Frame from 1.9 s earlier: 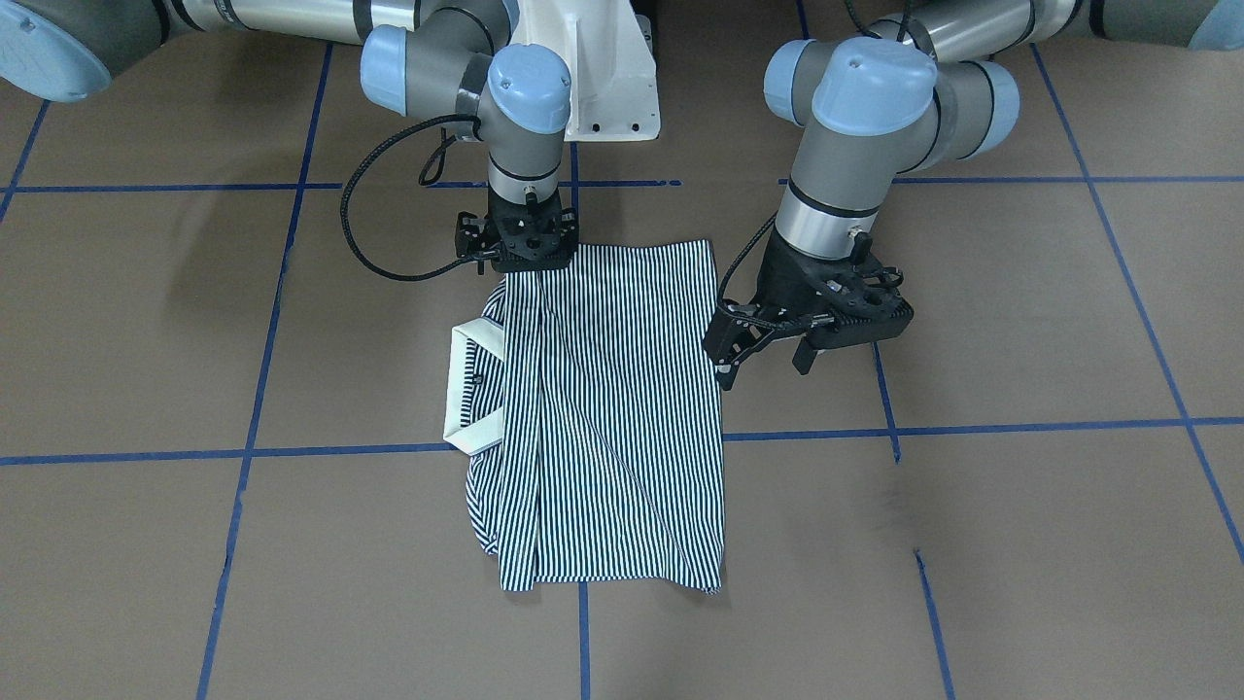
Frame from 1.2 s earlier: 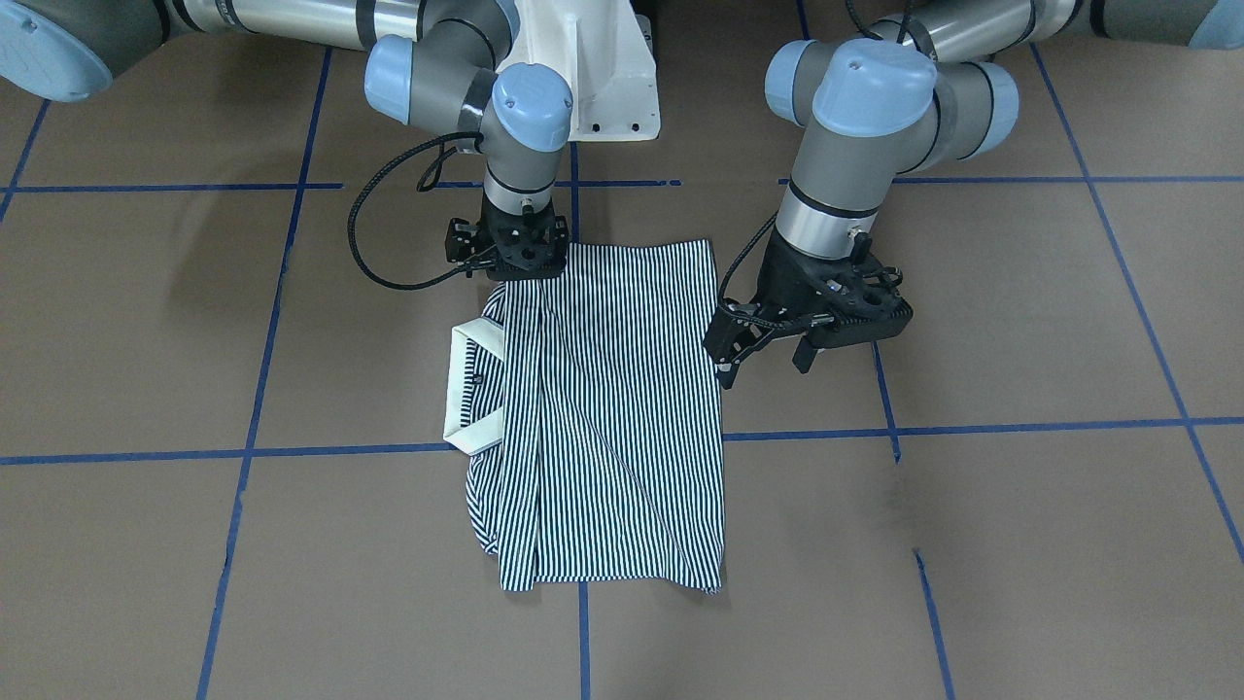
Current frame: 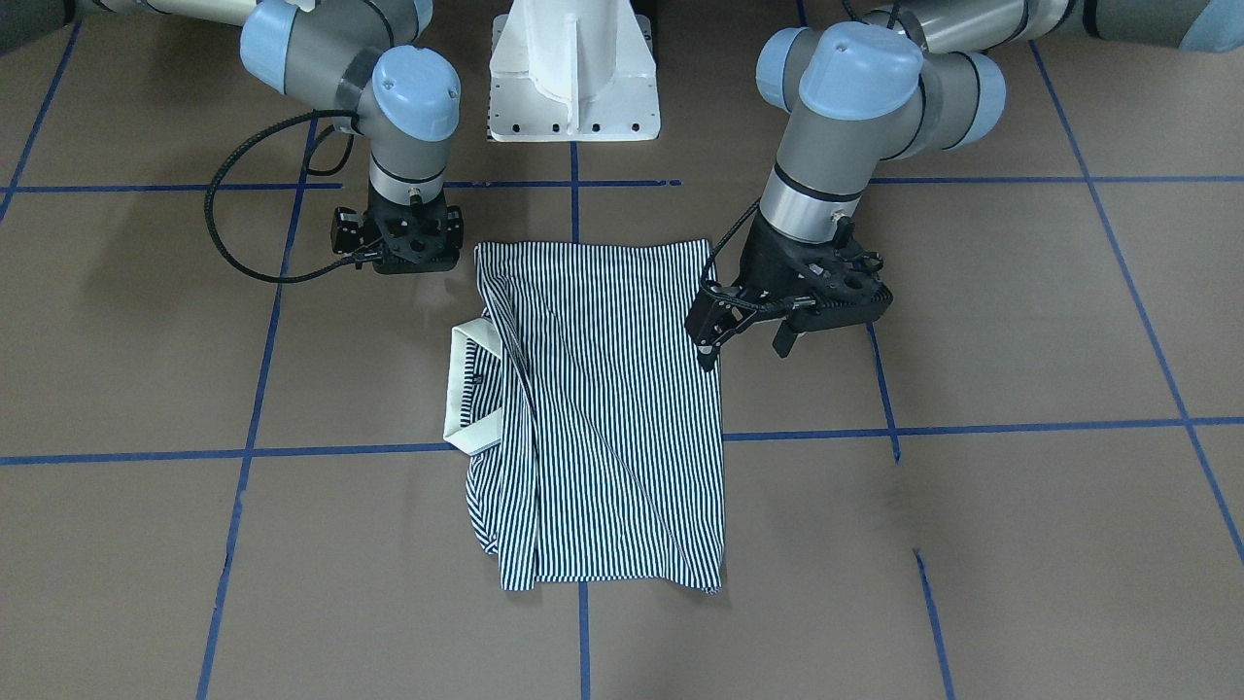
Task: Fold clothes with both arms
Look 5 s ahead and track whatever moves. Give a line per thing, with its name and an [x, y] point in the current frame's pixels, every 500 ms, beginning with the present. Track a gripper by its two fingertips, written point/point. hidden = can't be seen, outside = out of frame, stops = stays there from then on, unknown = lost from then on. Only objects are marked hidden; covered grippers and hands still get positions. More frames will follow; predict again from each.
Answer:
robot's left gripper: [776, 356]/[706, 368] [774, 352]/[703, 363] [775, 352]/[704, 363] [783, 354]/[713, 364] [791, 357]/[720, 366] [792, 357]/[720, 366] [797, 353]/[726, 363] [828, 336]/[758, 344] [759, 280]/[703, 300] [719, 248]/[671, 277] [722, 253]/[677, 283]
robot's right gripper: [432, 265]/[365, 268] [490, 298]/[421, 306] [533, 358]/[465, 371] [537, 380]/[470, 394] [517, 388]/[451, 402] [460, 398]/[390, 413] [431, 405]/[355, 421] [490, 406]/[414, 426] [491, 344]/[414, 359] [494, 305]/[417, 316] [496, 302]/[419, 312]

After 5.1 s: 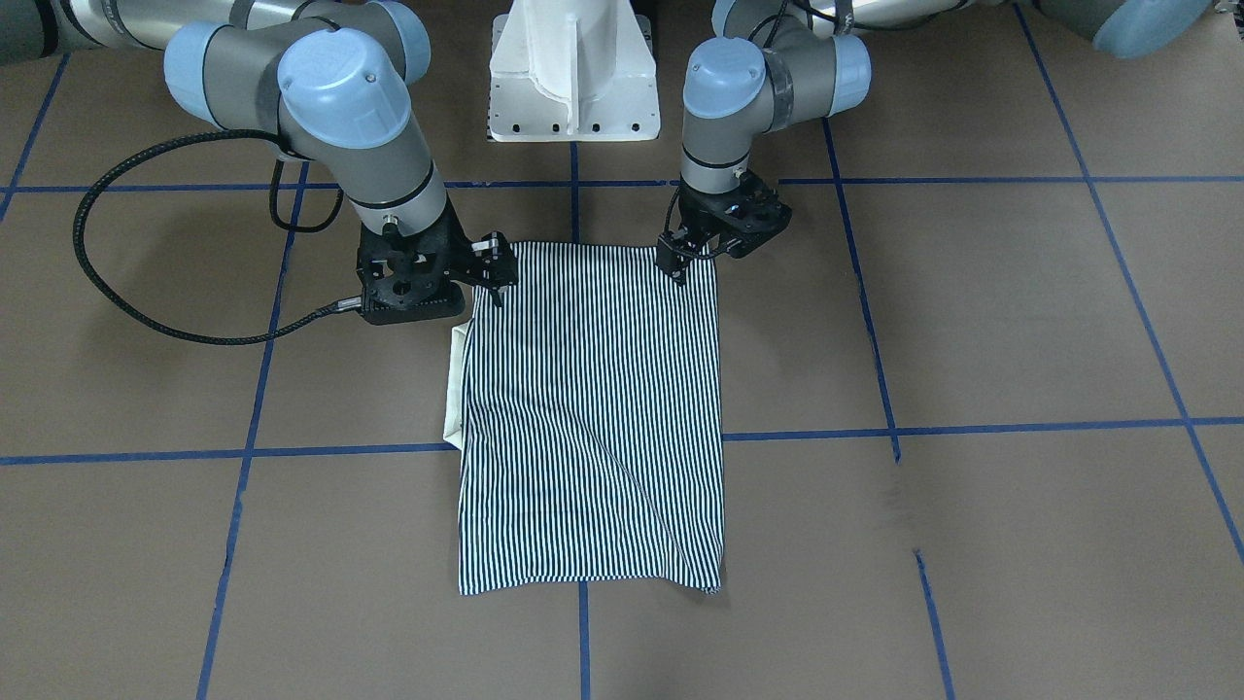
robot's left gripper: [723, 253]/[678, 283] [716, 251]/[675, 277] [711, 251]/[675, 275] [690, 262]/[689, 263] [689, 247]/[687, 248] [687, 241]/[686, 241] [682, 234]/[681, 234] stops
robot's right gripper: [497, 302]/[420, 312] [494, 303]/[417, 312] [493, 303]/[416, 312] [493, 303]/[416, 313] [499, 298]/[424, 303] [538, 271]/[474, 254] [541, 280]/[495, 248] stops

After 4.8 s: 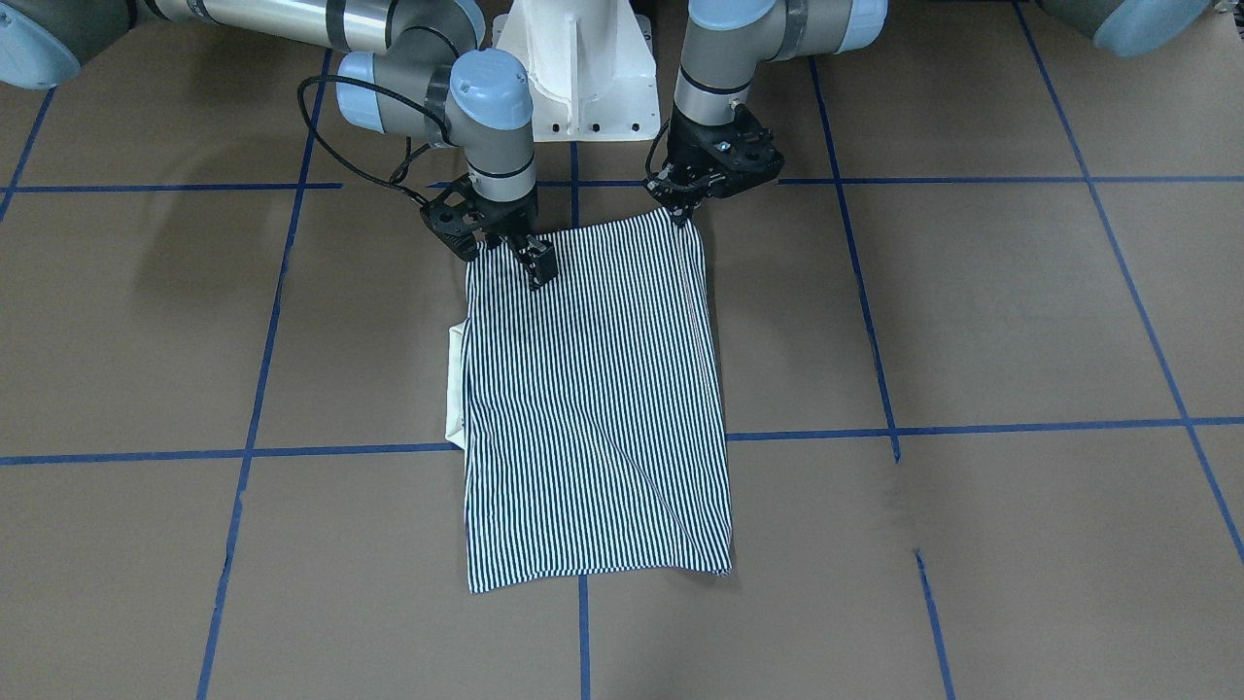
striped shirt with white collar: [593, 406] [594, 406] [594, 405] [594, 392] [592, 353] [589, 314] [589, 319] [590, 336] [591, 358] [593, 379] [593, 379]
robot's left gripper: [680, 225]/[678, 226] [679, 225]/[678, 225] [678, 225]/[677, 225] [677, 223]/[675, 223] [666, 198]/[664, 198] [656, 143]/[655, 144] [663, 170]/[662, 171] [670, 236]/[668, 236] [674, 272]/[673, 273] [747, 429]/[730, 446] [792, 439]/[750, 476]
robot's right gripper: [537, 288]/[497, 251] [539, 284]/[502, 250] [538, 269]/[530, 262] [538, 266]/[536, 264] [529, 239]/[527, 237] [530, 185]/[527, 183] [531, 208]/[527, 206] [538, 259]/[535, 257] [538, 306]/[535, 304] [539, 453]/[515, 432] [521, 493]/[465, 451]

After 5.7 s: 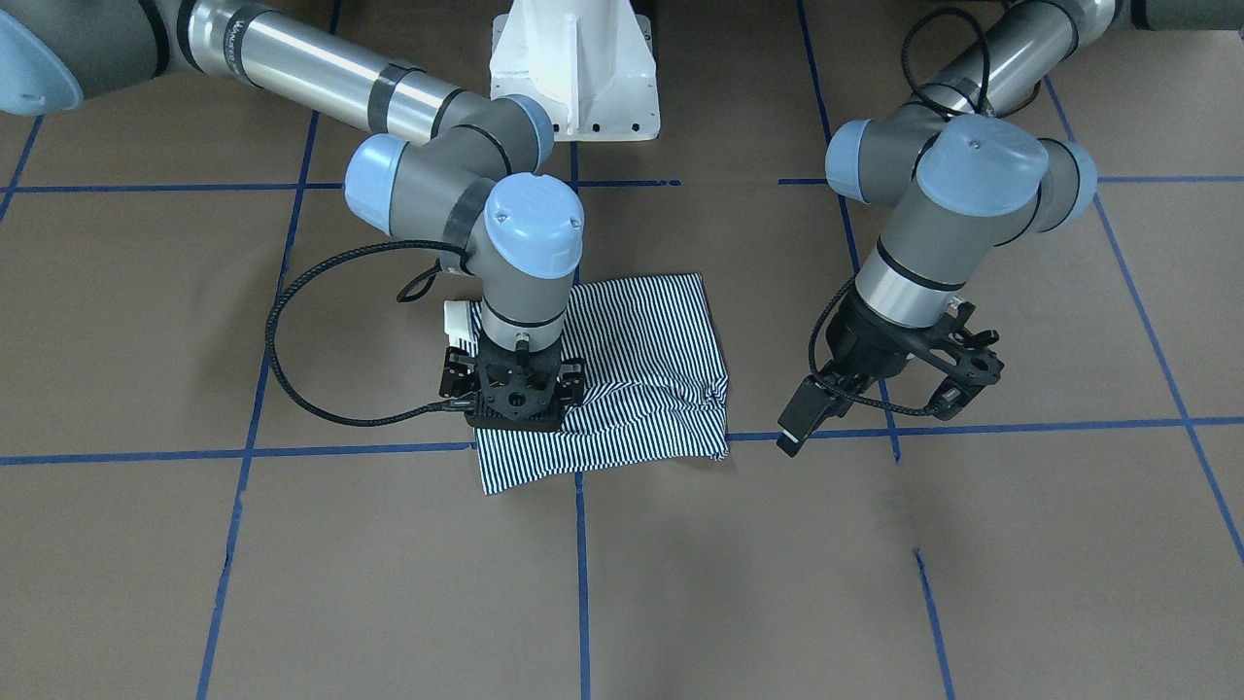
robot's left gripper: [831, 416]/[785, 451] [836, 413]/[789, 447] [839, 408]/[792, 443] [843, 409]/[797, 444] [843, 409]/[797, 444] [842, 409]/[797, 443] [838, 398]/[792, 432] [865, 395]/[814, 426] [1029, 404]/[960, 415] outside/[1217, 380] outside
robot's right gripper: [546, 424]/[471, 416] [532, 413]/[461, 421] [514, 426]/[444, 438] [536, 414]/[466, 428] [549, 399]/[481, 413] [534, 407]/[467, 421] [471, 455]/[399, 471] [399, 509]/[313, 531] [224, 510]/[120, 537] outside outside

